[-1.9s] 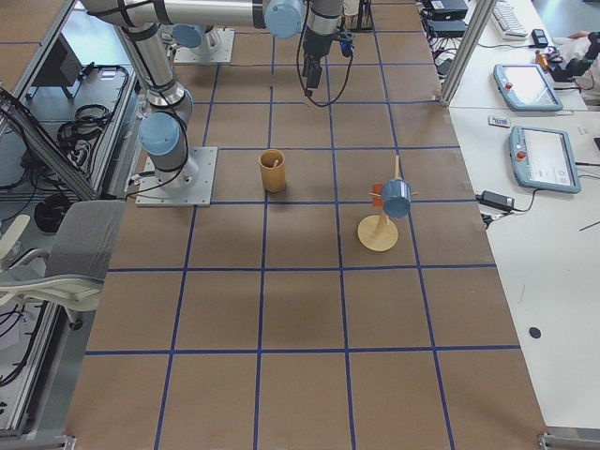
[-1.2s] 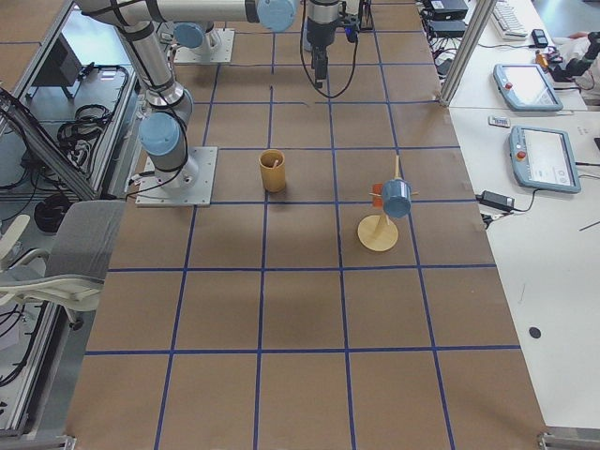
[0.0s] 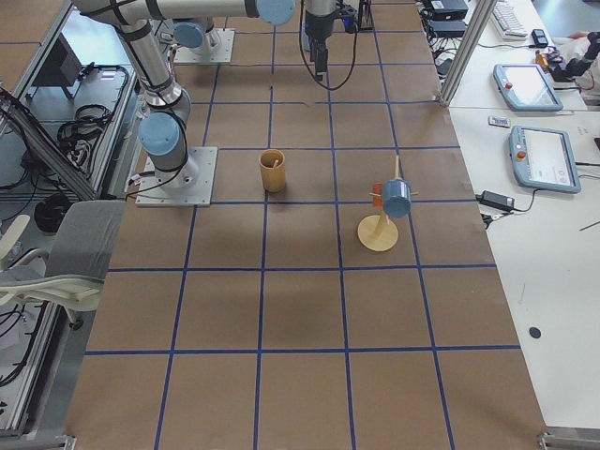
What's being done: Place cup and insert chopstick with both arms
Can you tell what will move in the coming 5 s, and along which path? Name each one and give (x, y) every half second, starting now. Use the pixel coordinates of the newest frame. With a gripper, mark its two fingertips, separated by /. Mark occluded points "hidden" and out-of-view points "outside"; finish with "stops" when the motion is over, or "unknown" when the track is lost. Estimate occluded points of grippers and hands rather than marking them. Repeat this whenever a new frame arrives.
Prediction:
robot's left gripper: outside outside outside outside outside outside outside outside outside outside (304, 17)/(297, 29)
robot's right gripper: (314, 63)/(319, 81) (314, 63)/(319, 80) (313, 63)/(318, 81) (313, 64)/(317, 81) (312, 65)/(316, 82) (311, 66)/(316, 83) (308, 71)/(312, 88) (300, 94)/(304, 113) (273, 135)/(281, 155) (255, 148)/(264, 168) (254, 156)/(259, 168)

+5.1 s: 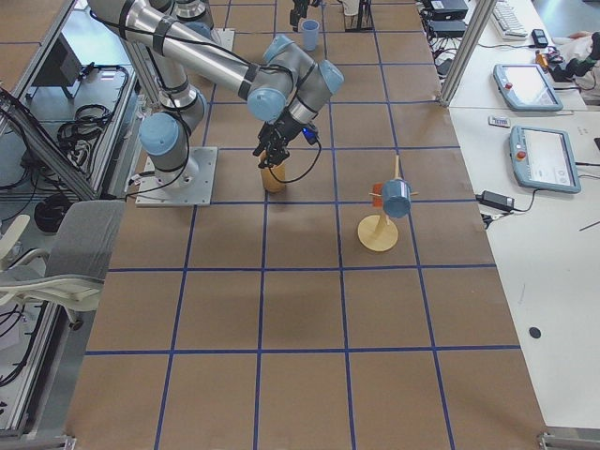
pink chopstick: hidden hidden hidden hidden hidden hidden (273, 167) (273, 165) (273, 161) (273, 158) (276, 148)
robot's left gripper: (307, 20)/(299, 32) (321, 26)/(309, 38) (322, 30)/(311, 41) (318, 36)/(316, 38) (317, 37)/(317, 37) (321, 31)/(318, 35) (322, 22)/(319, 26) (318, 23)/(315, 28) (318, 20)/(313, 31) (315, 26)/(310, 37) (310, 35)/(310, 35)
robot's right gripper: (255, 157)/(259, 168) (262, 160)/(267, 172) (266, 162)/(272, 174) (267, 164)/(271, 172) (267, 164)/(270, 171) (270, 164)/(270, 165) (270, 160)/(270, 160) (268, 152)/(268, 153) (266, 146)/(266, 147) (265, 142)/(265, 143) (265, 133)/(265, 134)

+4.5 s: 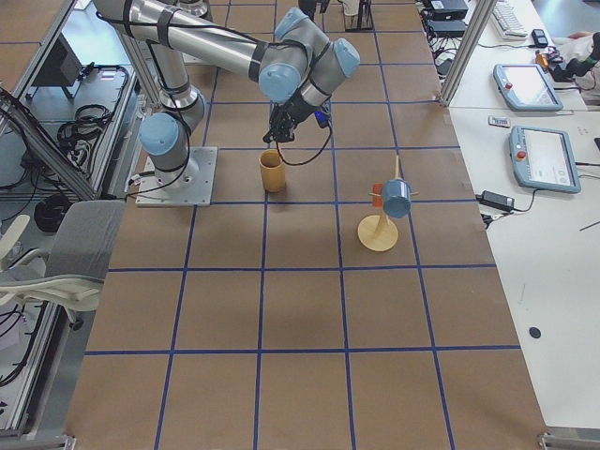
pink chopstick: (273, 157) (276, 147) (279, 137) (285, 133) (291, 129) (296, 125) (299, 109) (301, 92) (305, 78) (309, 65) (312, 59)
robot's left gripper: (314, 26)/(310, 37) (310, 35)/(310, 35) (311, 39)/(311, 40) (308, 65)/(308, 65) (317, 90)/(317, 90) (317, 94)/(320, 98) (317, 77)/(323, 89) (310, 33)/(309, 49) outside/(294, 10) outside outside
robot's right gripper: (265, 142)/(265, 143) (265, 133)/(265, 134) (264, 123)/(264, 123) (266, 115)/(266, 116) (269, 112)/(269, 113) (275, 107)/(275, 108) (279, 95)/(278, 96) (281, 69)/(281, 70) (287, 44)/(286, 45) (296, 27)/(295, 28) (304, 30)/(303, 31)

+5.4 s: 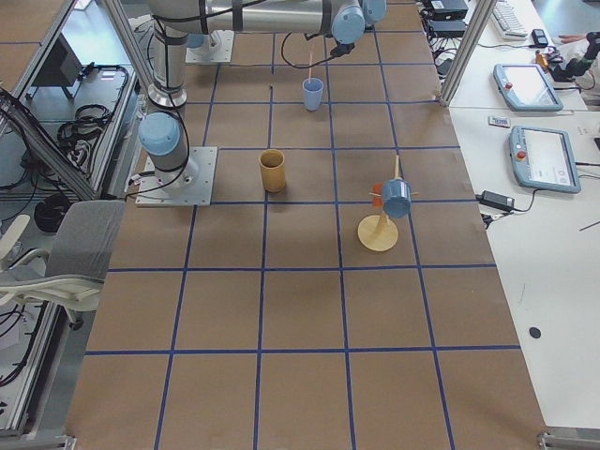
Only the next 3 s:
pink chopstick: (310, 66) (318, 75) (325, 80) stops
robot's right gripper: (305, 35)/(304, 35) (306, 36)/(304, 37) (317, 31)/(300, 41) (321, 48)/(316, 67) (328, 57)/(332, 77) (326, 61)/(331, 78) (320, 57)/(325, 75)

